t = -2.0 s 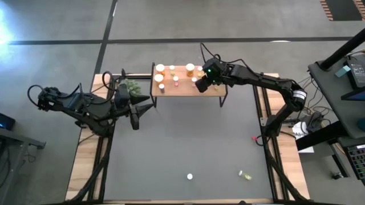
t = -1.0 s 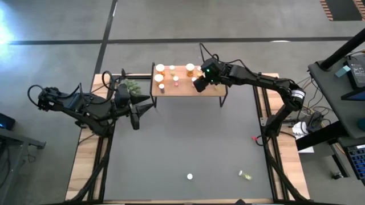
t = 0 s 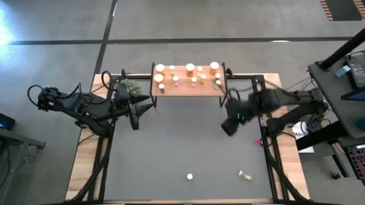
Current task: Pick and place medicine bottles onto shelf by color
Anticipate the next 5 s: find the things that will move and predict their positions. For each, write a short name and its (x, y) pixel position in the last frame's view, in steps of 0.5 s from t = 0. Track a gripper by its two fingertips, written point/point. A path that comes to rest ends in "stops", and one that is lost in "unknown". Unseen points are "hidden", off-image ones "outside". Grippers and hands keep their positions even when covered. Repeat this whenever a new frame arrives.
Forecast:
small yellow medicine bottle: (245, 175) (245, 175) hidden hidden hidden hidden hidden hidden (207, 123) (199, 98) (205, 96)
robot's left gripper: (150, 97)/(153, 103) (150, 97)/(153, 103) (154, 105)/(156, 110) (161, 110)/(163, 115) (161, 110)/(164, 116) (161, 110)/(164, 116) (161, 110)/(164, 116) (161, 111)/(164, 116) (165, 113)/(167, 119) (163, 102)/(166, 109) (140, 81)/(144, 88)
robot's right gripper: (225, 126)/(230, 121) (236, 159)/(240, 153) (242, 172)/(245, 165) (241, 179)/(244, 172) (242, 179)/(244, 172) (242, 178)/(244, 172) (242, 176)/(243, 173) (228, 163)/(229, 160) (201, 124)/(203, 121) (195, 95)/(197, 93) (203, 96)/(206, 95)

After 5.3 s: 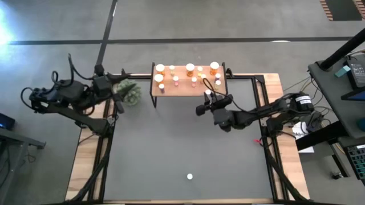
small yellow medicine bottle: (208, 95) (207, 91) (206, 88) stops
robot's left gripper: (132, 76)/(136, 83) (130, 75)/(134, 82) (129, 74)/(134, 81) (129, 74)/(134, 81) (130, 74)/(134, 82) (133, 76)/(137, 83) (137, 78)/(142, 86) (147, 85)/(150, 92) (161, 103)/(163, 109) (161, 108)/(163, 114) (155, 105)/(157, 111)
robot's right gripper: (205, 92)/(208, 91) (203, 87)/(206, 86) (203, 86)/(206, 85) (201, 86)/(207, 85) (199, 86)/(205, 84) (201, 85)/(207, 82) (197, 95)/(201, 91) (198, 146)/(198, 141) (204, 165)/(204, 154) (194, 177)/(191, 168) (190, 184)/(187, 175)

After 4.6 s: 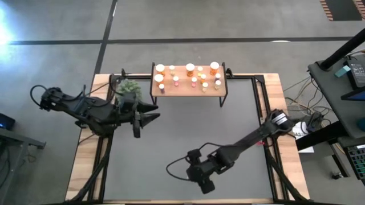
robot's left gripper: (159, 107)/(161, 113) (155, 105)/(157, 111) (156, 105)/(157, 112) (156, 106)/(157, 112) (155, 106)/(157, 112) (150, 101)/(151, 107) (141, 86)/(144, 93) (128, 76)/(131, 83) (129, 77)/(132, 84) stops
robot's right gripper: (193, 179)/(189, 170) (190, 184)/(187, 175) (190, 182)/(187, 174) (189, 179)/(187, 175) (189, 172)/(188, 168) (183, 134)/(183, 130) (185, 90)/(188, 87) (185, 87)/(188, 84) (183, 87)/(186, 84) (183, 82)/(186, 80) (183, 83)/(186, 80)

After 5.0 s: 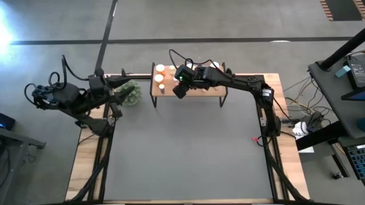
robot's left gripper: (131, 79)/(135, 86) (131, 79)/(135, 86) (131, 79)/(135, 86) (131, 79)/(135, 86) (130, 79)/(134, 85) (129, 84)/(132, 90) (128, 90)/(131, 96) (134, 99)/(136, 103) (141, 106)/(143, 110) stops
robot's right gripper: (183, 83)/(186, 80) (183, 83)/(186, 80) (183, 83)/(186, 80) (183, 83)/(186, 79) (184, 80)/(191, 74) (201, 86)/(206, 79) (205, 103)/(209, 96) (214, 106)/(216, 100) (220, 107)/(223, 102) (222, 109)/(224, 104) (223, 111)/(224, 107)

